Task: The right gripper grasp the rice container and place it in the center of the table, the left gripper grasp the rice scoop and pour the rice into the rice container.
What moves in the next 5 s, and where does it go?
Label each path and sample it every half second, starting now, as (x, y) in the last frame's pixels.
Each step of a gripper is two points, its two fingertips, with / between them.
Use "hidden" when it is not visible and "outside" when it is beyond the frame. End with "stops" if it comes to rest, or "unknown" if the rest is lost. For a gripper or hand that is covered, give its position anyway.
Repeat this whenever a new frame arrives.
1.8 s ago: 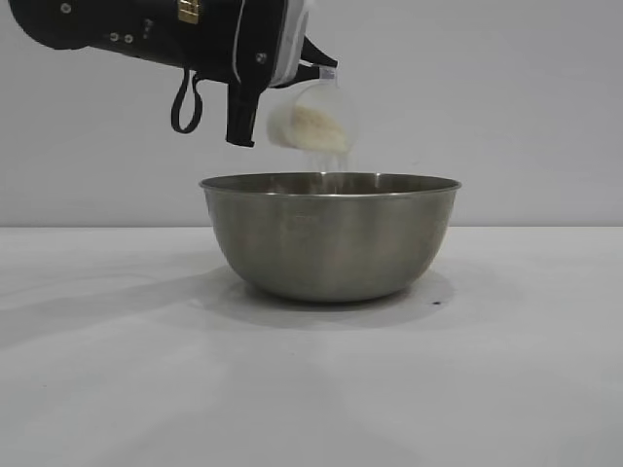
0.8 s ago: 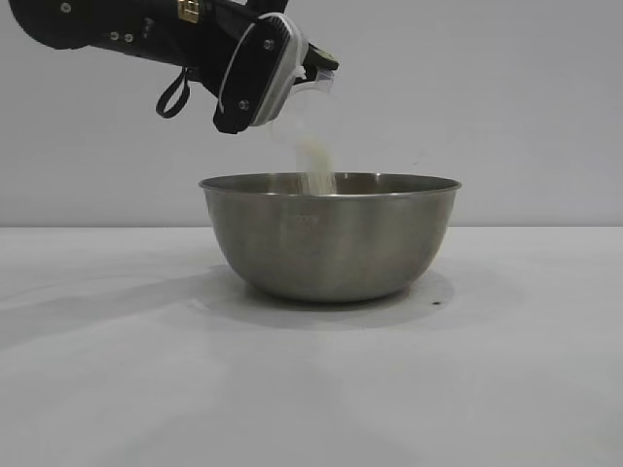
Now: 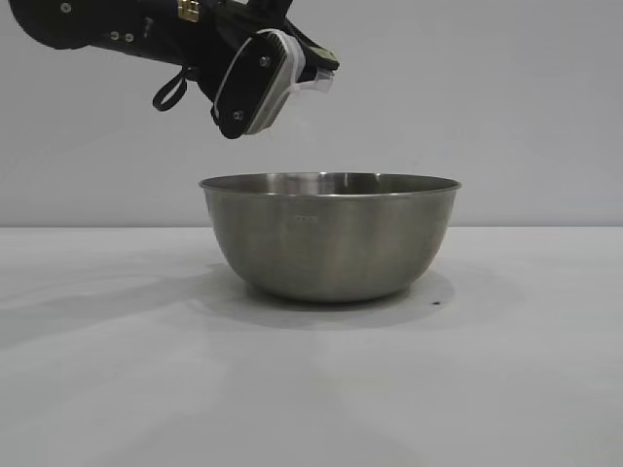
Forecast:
clear plastic measuring cup: (299, 120) (300, 118) (301, 116) (302, 103) (286, 93) (249, 91) (200, 109) (162, 140) (133, 184) (123, 243) (130, 242)
black robot gripper: (337, 65)/(323, 76) (337, 64)/(324, 74) (337, 62)/(324, 73) (322, 58)/(313, 63) (289, 80)/(282, 63) (255, 83)/(247, 67) (216, 91)/(206, 89) (178, 121)/(168, 119) (149, 160)/(140, 158) (137, 205)/(127, 202) (136, 214)/(115, 200)

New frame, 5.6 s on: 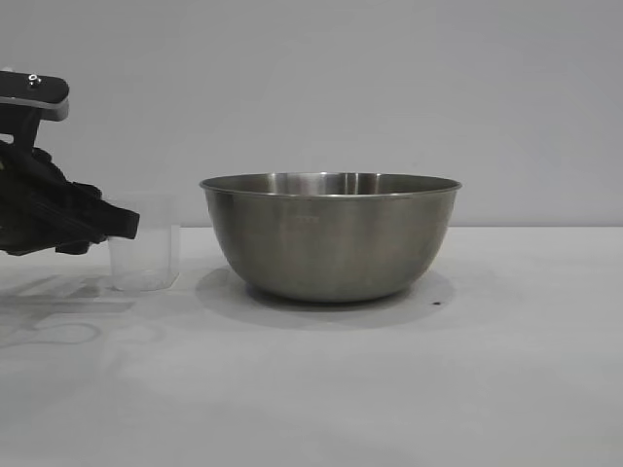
black robot gripper: (134, 226)/(100, 197) (120, 242)/(86, 211) (86, 238)/(52, 206) (39, 183)/(15, 202) (25, 165)/(2, 171) outside outside outside outside outside outside

